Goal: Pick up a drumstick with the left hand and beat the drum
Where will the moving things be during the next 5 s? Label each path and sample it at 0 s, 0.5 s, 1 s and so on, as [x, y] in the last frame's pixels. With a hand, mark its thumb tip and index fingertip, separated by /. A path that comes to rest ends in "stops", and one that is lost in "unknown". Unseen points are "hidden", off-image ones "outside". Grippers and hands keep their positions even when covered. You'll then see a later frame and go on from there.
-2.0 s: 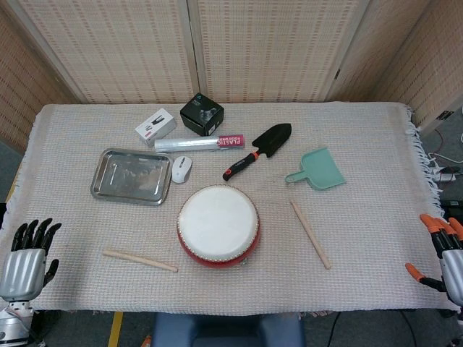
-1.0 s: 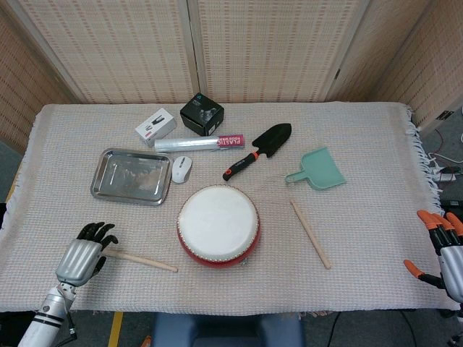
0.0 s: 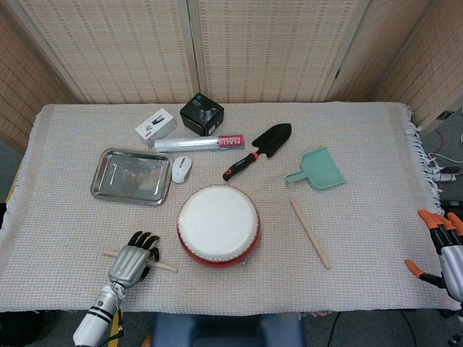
wooden drumstick: [140, 260] [140, 261] [141, 261] [145, 262] [136, 255] [140, 252] [135, 250] [143, 247] [150, 243] [138, 243] [133, 245]
left robot hand: [148, 268]/[157, 260] [150, 267]/[158, 261] [151, 267]/[158, 263] [154, 269]/[160, 264] [146, 264]/[148, 255] [130, 252]/[142, 241] [125, 246]/[140, 242] [144, 244]/[152, 246] [158, 238]/[162, 236] [153, 243]/[157, 236] [151, 247]/[154, 240]
right robot hand: [405, 260]/[419, 211] [404, 259]/[418, 210] [404, 258]/[418, 209] [403, 258]/[415, 209] [399, 258]/[410, 208] stops

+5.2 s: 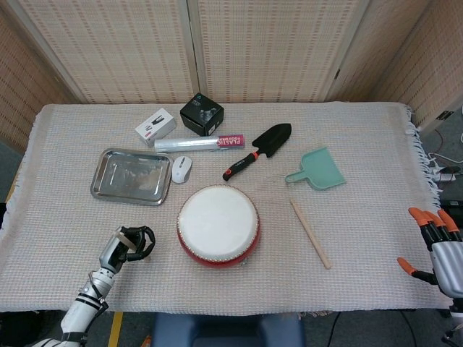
wooden drumstick: [132, 247] [132, 246] [134, 245] [136, 247] [137, 253] [138, 253] [139, 248] [137, 245] [136, 238] [147, 220] [167, 209]
left robot hand: [151, 247]/[153, 242] [154, 243]/[146, 245] [157, 244]/[143, 248] [160, 248]/[143, 254] [163, 254]/[145, 260] [166, 256]/[146, 261] [164, 255]/[144, 258] [157, 247]/[142, 256] [147, 240]/[138, 244] [146, 223]/[145, 218] [163, 209]/[161, 203]
right robot hand: [398, 258]/[409, 209] [397, 257]/[408, 207] [397, 257]/[408, 207] [397, 257]/[408, 207] [396, 257]/[407, 207] [396, 257]/[407, 207] [396, 257]/[408, 207] [395, 257]/[406, 207] [396, 253]/[407, 203] [397, 247]/[408, 197] [398, 246]/[408, 195]

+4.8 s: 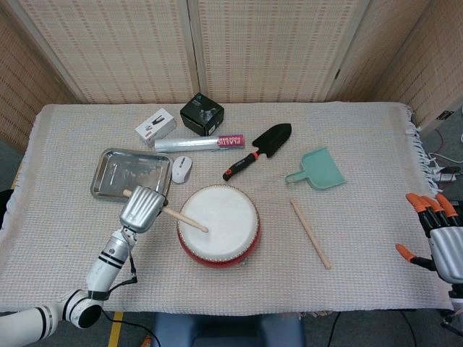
wooden drumstick: [166, 210] [168, 206] [166, 207] [164, 205] [163, 205] [163, 210] [163, 200] [165, 202] [167, 207] [168, 207] [167, 202]

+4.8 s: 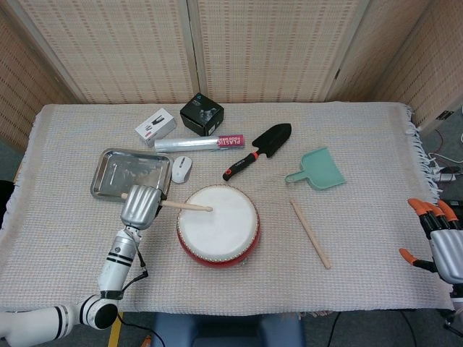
wooden drumstick: [167, 202] [167, 202] [168, 206] [169, 207] [164, 198] [144, 173] [141, 165] [137, 162] [138, 164] stops
left robot hand: [161, 207]/[161, 198] [161, 207]/[162, 198] [163, 209]/[162, 201] [163, 209]/[163, 202] [157, 202]/[159, 194] [138, 180]/[140, 170] [136, 170]/[137, 161] [132, 168]/[133, 158] [131, 171]/[137, 154] [128, 173]/[136, 141] [125, 168]/[131, 132]

